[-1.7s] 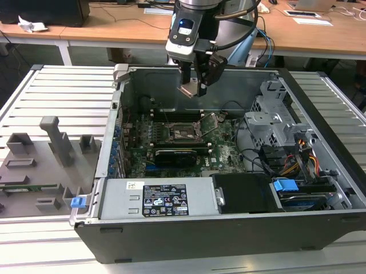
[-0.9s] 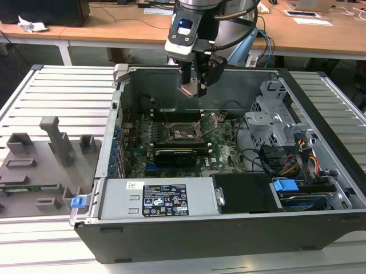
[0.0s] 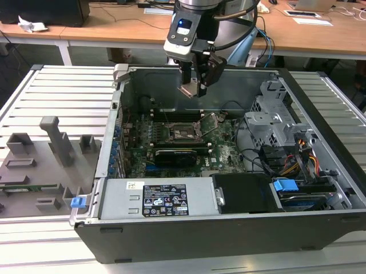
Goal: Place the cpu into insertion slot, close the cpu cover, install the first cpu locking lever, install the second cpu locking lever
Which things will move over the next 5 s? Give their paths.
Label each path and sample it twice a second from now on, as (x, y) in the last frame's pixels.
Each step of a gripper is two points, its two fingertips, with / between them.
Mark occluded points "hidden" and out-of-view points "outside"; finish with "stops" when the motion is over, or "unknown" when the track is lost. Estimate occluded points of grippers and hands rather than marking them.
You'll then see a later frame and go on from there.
silver square CPU: (191, 88) (191, 90) (191, 91) (190, 92) (190, 94) (190, 95) (190, 96) (190, 98) (190, 99) stops
gripper: (200, 97)/(187, 87) (200, 97)/(188, 87) (200, 100)/(189, 89) (199, 101)/(189, 90) (199, 102)/(189, 91) (199, 103)/(189, 92) (198, 105)/(190, 93) (198, 106)/(189, 94) (197, 107)/(189, 95) (196, 109)/(189, 97) (196, 110)/(189, 98)

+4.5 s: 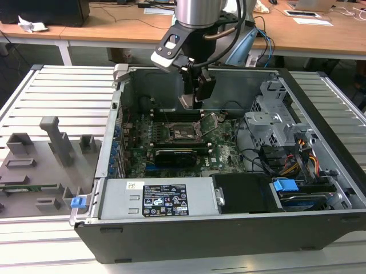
silver square CPU: (190, 101) (190, 102) (189, 102) (189, 103) (189, 104) (189, 109) (188, 112) (188, 115) (188, 117) (186, 120) (186, 121)
gripper: (196, 109)/(189, 97) (196, 110)/(189, 98) (196, 111)/(189, 99) (195, 112)/(189, 99) (195, 114)/(189, 101) (194, 118)/(189, 105) (193, 121)/(189, 108) (193, 124)/(189, 111) (192, 126)/(188, 113) (190, 129)/(187, 116) (189, 131)/(187, 118)

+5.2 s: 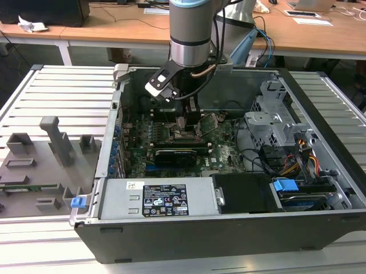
silver square CPU: (186, 122) (185, 124) (185, 126) (185, 127) (184, 128) stops
gripper: (189, 131)/(186, 119) (188, 133)/(186, 121) (188, 134)/(185, 122) (186, 136)/(185, 124) (186, 136)/(184, 124) (186, 137)/(184, 125) stops

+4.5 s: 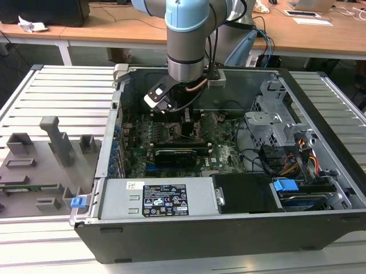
gripper: (185, 139)/(184, 127) (185, 139)/(184, 127) (185, 140)/(184, 126) (185, 140)/(184, 126) (185, 140)/(184, 126) (185, 140)/(184, 126) (185, 139)/(184, 126) (185, 138)/(184, 124) (184, 135)/(183, 125) (184, 132)/(184, 128) (184, 129)/(184, 129)

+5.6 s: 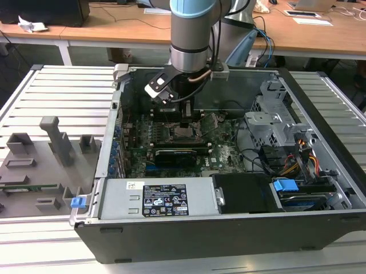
gripper: (184, 128)/(184, 128) (184, 127)/(184, 127) (185, 126)/(185, 126) (185, 124)/(185, 124) (185, 123)/(185, 122) (185, 118)/(185, 118) (193, 117)/(192, 117) (197, 117)/(197, 117) (204, 117)/(204, 117) (208, 119)/(208, 119) (213, 119)/(213, 119)

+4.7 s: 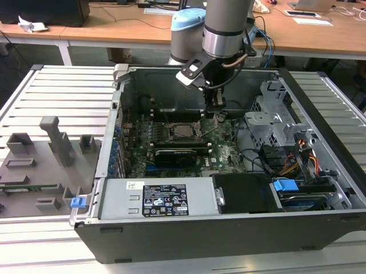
metal CPU socket cover: (208, 124) (208, 124) (208, 124) (208, 124) (208, 124) (208, 124) (208, 124) (206, 123) (203, 124) (197, 126) (191, 128)
gripper: (209, 119)/(209, 119) (215, 119)/(215, 119) (218, 119)/(218, 119) (221, 119)/(221, 119) (222, 119)/(222, 119) (223, 120)/(223, 120) (222, 122)/(222, 122) (219, 122)/(219, 122) (214, 122)/(214, 122) (211, 122)/(211, 122) (205, 123)/(205, 123)

